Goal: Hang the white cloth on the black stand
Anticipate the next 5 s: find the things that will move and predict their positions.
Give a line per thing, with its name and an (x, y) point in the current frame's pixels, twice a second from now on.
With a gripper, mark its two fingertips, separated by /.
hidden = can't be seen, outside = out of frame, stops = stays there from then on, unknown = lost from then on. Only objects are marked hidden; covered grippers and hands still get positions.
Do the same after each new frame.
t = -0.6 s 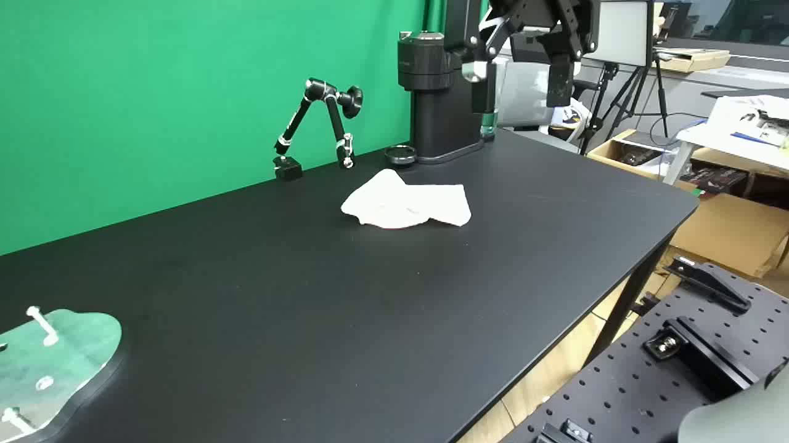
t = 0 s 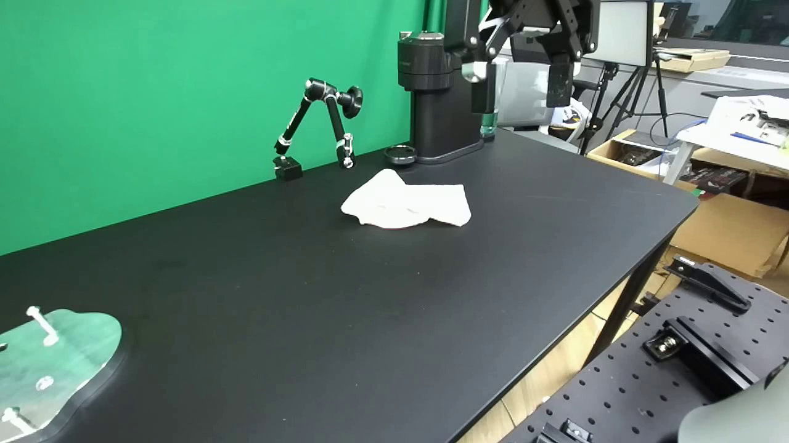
gripper: (552, 106)/(485, 112) (534, 79)/(476, 91) (513, 61)/(467, 80) (514, 63)/(469, 84) (501, 89)/(467, 112) (462, 114)/(442, 137) (442, 125)/(424, 149) (423, 137)/(399, 158) (417, 155)/(392, 174) (409, 167)/(391, 180) (394, 177)/(389, 180)

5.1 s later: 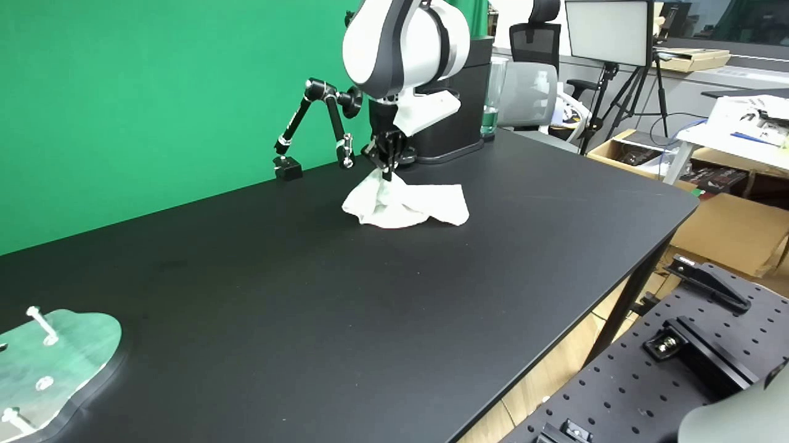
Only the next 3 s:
white cloth: (402, 202) (385, 188) (368, 174) (355, 169) (344, 169) stops
gripper: (389, 176)/(388, 177) (370, 147)/(370, 148) (336, 112)/(336, 112) (318, 97)/(318, 98) (326, 104)/(325, 105) (311, 123)/(310, 123) (293, 144)/(290, 146)

